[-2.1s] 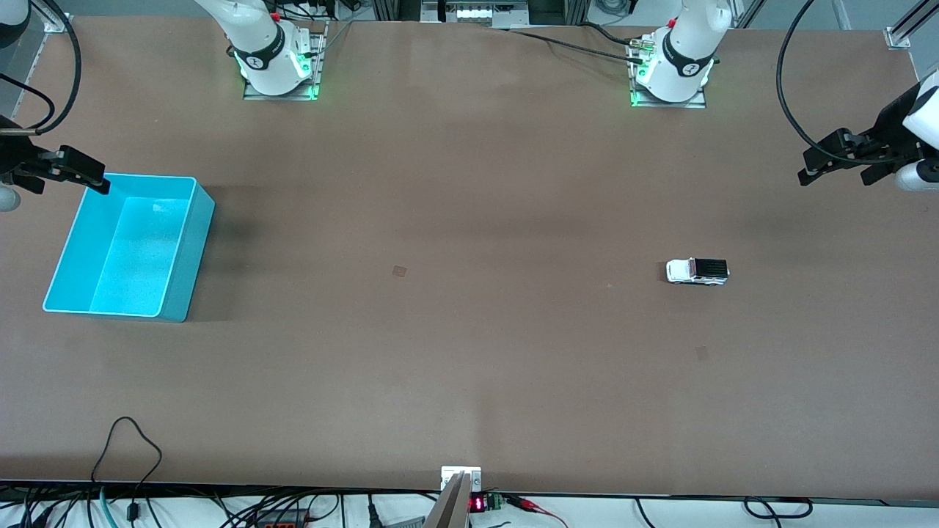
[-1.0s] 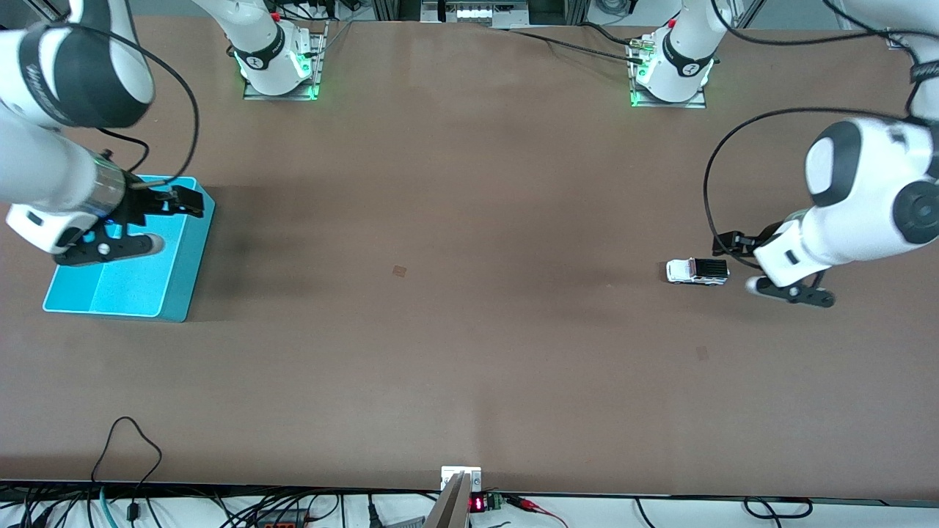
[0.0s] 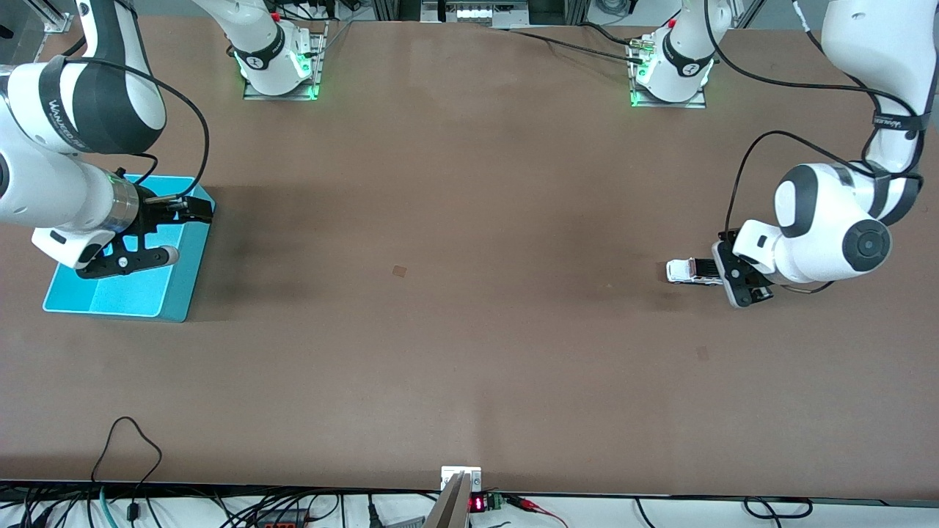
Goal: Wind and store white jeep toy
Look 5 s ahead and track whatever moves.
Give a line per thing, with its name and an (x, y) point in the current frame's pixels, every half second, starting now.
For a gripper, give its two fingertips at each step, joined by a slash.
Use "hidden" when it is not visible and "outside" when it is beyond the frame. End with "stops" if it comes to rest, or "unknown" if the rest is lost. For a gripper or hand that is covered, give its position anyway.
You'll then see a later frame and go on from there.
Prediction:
robot's left gripper: (716, 250)/(730, 288) (713, 254)/(719, 293) (705, 252)/(710, 289) (708, 246)/(712, 283) (706, 248)/(711, 284) (705, 249)/(710, 282) stops

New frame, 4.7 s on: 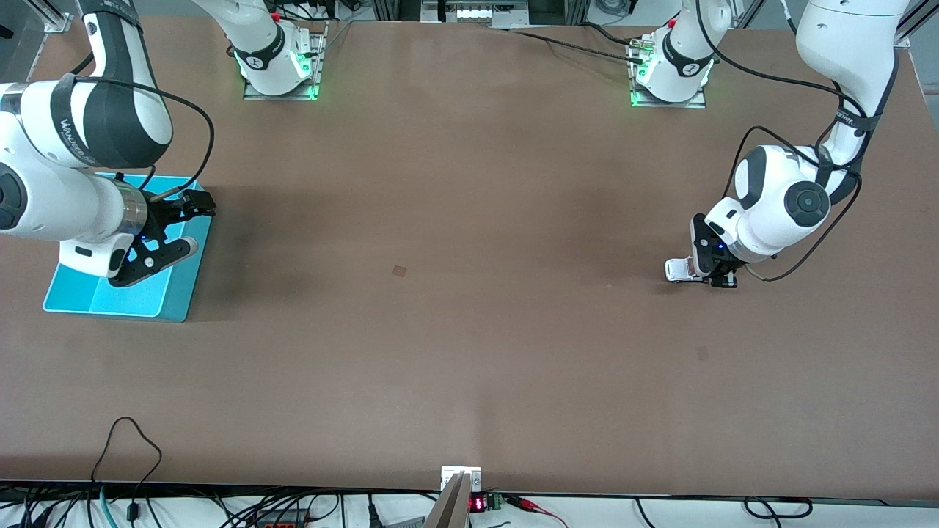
white toy jeep with black roof: (697, 271) (697, 271) (701, 271) (711, 271) (724, 270) (738, 271) (751, 271) (763, 271) (775, 271) (760, 271) (716, 270)
robot's left gripper: (703, 260)/(706, 278) (703, 260)/(706, 278) (708, 260)/(711, 278) (717, 259)/(720, 278) (731, 260)/(734, 278) (746, 261)/(750, 279) (758, 261)/(761, 279) (771, 261)/(775, 280) (785, 261)/(788, 280) (777, 255)/(780, 286) (786, 245)/(786, 286)

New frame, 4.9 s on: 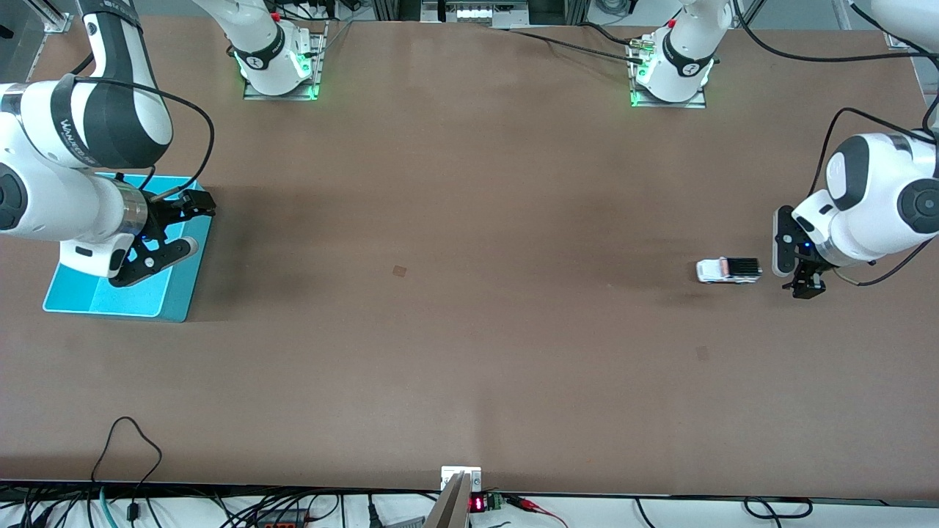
white toy jeep with black roof: (729, 270) (657, 270) (578, 268) (483, 268) (396, 266) (319, 265) (282, 265) stops
robot's left gripper: (786, 245)/(787, 286) (755, 248)/(756, 289) (719, 254)/(732, 296) (707, 261)/(741, 294) (720, 267)/(766, 285) (741, 269)/(789, 279) (760, 266)/(810, 272) (793, 251)/(846, 254) (805, 233)/(861, 235) (798, 231)/(855, 233) (807, 218)/(864, 220)
robot's right gripper: (165, 233)/(208, 211) (165, 233)/(208, 211) (165, 233)/(208, 211) (166, 233)/(209, 211) (160, 246)/(191, 214) (182, 260)/(202, 222) (204, 261)/(219, 222) (209, 259)/(225, 219) (236, 257)/(249, 219) (265, 275)/(273, 238) (279, 281)/(284, 246)

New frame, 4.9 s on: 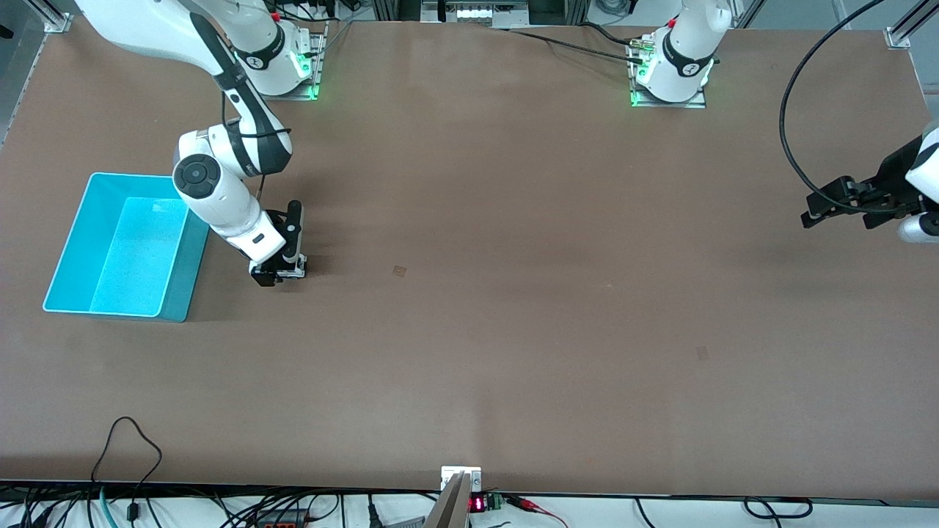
white toy jeep with black roof: (279, 265) (279, 265) (279, 265) (262, 267) (244, 268) (222, 259) (186, 239) (154, 233) (144, 237) stops
robot's left gripper: (806, 221)/(863, 222) (811, 206)/(869, 207) (811, 203)/(868, 204) (801, 195)/(858, 196) (801, 192)/(859, 193) (804, 192)/(862, 192) (804, 191)/(861, 192) (803, 192)/(860, 193) (805, 194)/(862, 194) (803, 194)/(859, 194) (797, 193)/(853, 194)
robot's right gripper: (277, 280)/(282, 245) (285, 282)/(289, 248) (286, 277)/(289, 257) (279, 282)/(285, 262) (236, 283)/(254, 267) (212, 275)/(235, 266) (175, 253)/(200, 250) (135, 242)/(160, 241) (130, 250)/(154, 250) stops

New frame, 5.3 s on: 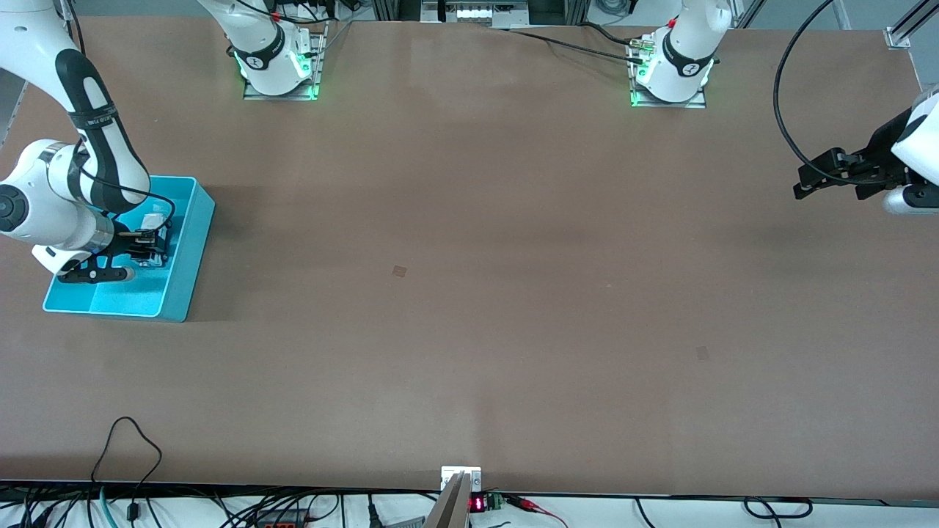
robot's left gripper: (798, 193)/(855, 194) (799, 194)/(855, 194) (797, 194)/(853, 193) (798, 189)/(854, 189) (792, 185)/(849, 185) (794, 184)/(850, 185) (795, 184)/(852, 185) (793, 181)/(850, 182) stops
robot's right gripper: (138, 251)/(161, 250) (139, 251)/(161, 250) (136, 251)/(163, 250) (125, 253)/(164, 251) (108, 253)/(151, 250) (100, 233)/(147, 227) (109, 204)/(163, 193) (99, 190)/(158, 178) (103, 187)/(164, 177) (113, 190)/(173, 184) (101, 190)/(162, 188)

